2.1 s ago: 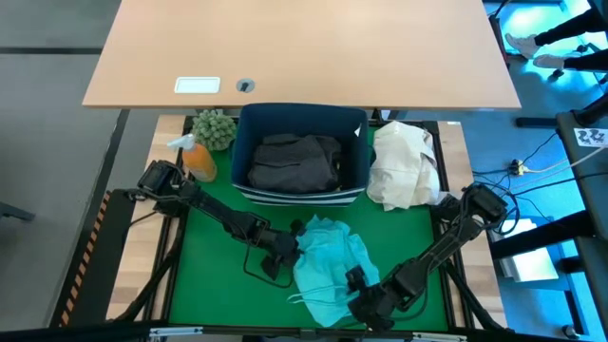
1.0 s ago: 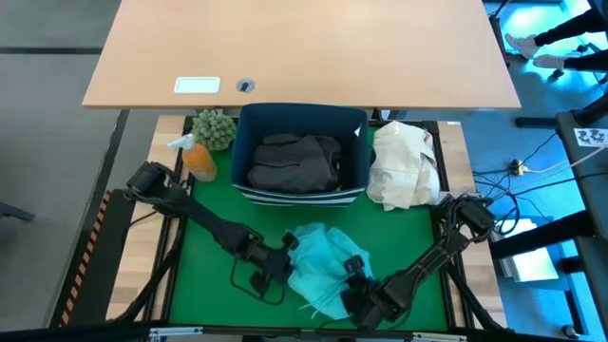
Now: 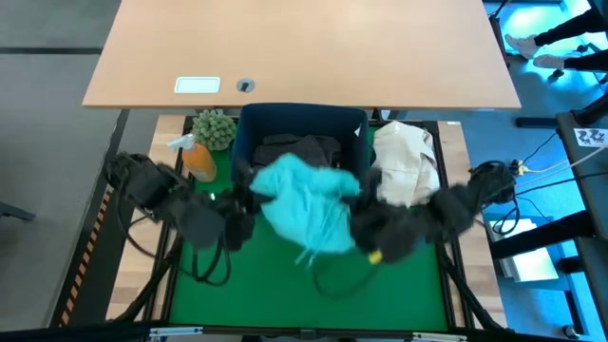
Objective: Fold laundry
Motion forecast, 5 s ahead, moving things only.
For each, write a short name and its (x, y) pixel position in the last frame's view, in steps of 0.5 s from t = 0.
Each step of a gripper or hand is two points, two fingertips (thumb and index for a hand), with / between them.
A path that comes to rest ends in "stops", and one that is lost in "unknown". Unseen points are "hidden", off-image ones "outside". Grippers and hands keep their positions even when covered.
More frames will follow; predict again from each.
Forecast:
turquoise drawstring shorts: (306, 202) (300, 143) (304, 131) (301, 127) (302, 136) (303, 144) (303, 149) stops
robot's left gripper: (276, 203)/(276, 204) (271, 139)/(271, 140) (282, 127)/(282, 127) (275, 126)/(275, 126) (275, 146)/(274, 148) (274, 154)/(271, 163) (283, 158)/(281, 168) (290, 160)/(290, 160) (287, 160)/(287, 160) (268, 156)/(268, 157) (263, 194)/(259, 206)
robot's right gripper: (336, 203)/(336, 202) (326, 141)/(326, 140) (322, 122)/(322, 122) (324, 120)/(324, 119) (328, 141)/(327, 135) (337, 156)/(334, 137) (329, 157)/(328, 139) (320, 158)/(320, 156) (323, 157)/(323, 156) (330, 154)/(330, 151) (346, 206)/(341, 189)

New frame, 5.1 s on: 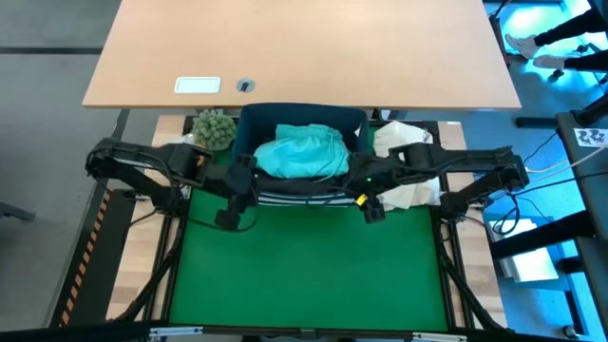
turquoise drawstring shorts: (301, 151) (304, 150) (309, 114) (306, 100) (304, 86) (306, 86) (310, 89) stops
navy striped fabric basket: (300, 154) (303, 153) (309, 112) (306, 99) (303, 86) (306, 87) (310, 91) stops
dark grey folded garment: (295, 163) (297, 163) (304, 130) (301, 115) (299, 100) (301, 99) (305, 102) stops
hand on the right: outside outside outside outside (373, 332)/(381, 319) (381, 335)/(389, 321) (390, 338)/(399, 324) outside outside outside outside
robot's left gripper: (262, 194)/(258, 206) (260, 186)/(258, 192) (260, 160)/(260, 160) (261, 130)/(261, 130) (262, 118)/(262, 118) (261, 105)/(261, 114) (257, 101)/(259, 115) (251, 96)/(254, 111) (247, 115)/(250, 125) (245, 173)/(245, 173) (245, 196)/(245, 196)
robot's right gripper: (348, 205)/(344, 188) (352, 192)/(351, 188) (352, 162)/(352, 162) (349, 127)/(349, 127) (344, 117)/(344, 117) (339, 108)/(342, 95) (343, 118)/(348, 98) (354, 123)/(359, 103) (363, 124)/(369, 108) (376, 164)/(377, 161) (392, 188)/(392, 188)

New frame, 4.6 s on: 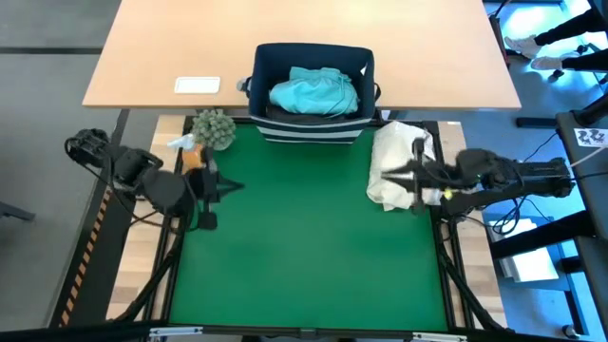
robot's right gripper: (380, 175)/(380, 172) (392, 191)/(392, 190) (393, 193)/(393, 192) (386, 201)/(386, 201) (383, 198)/(383, 198) stops

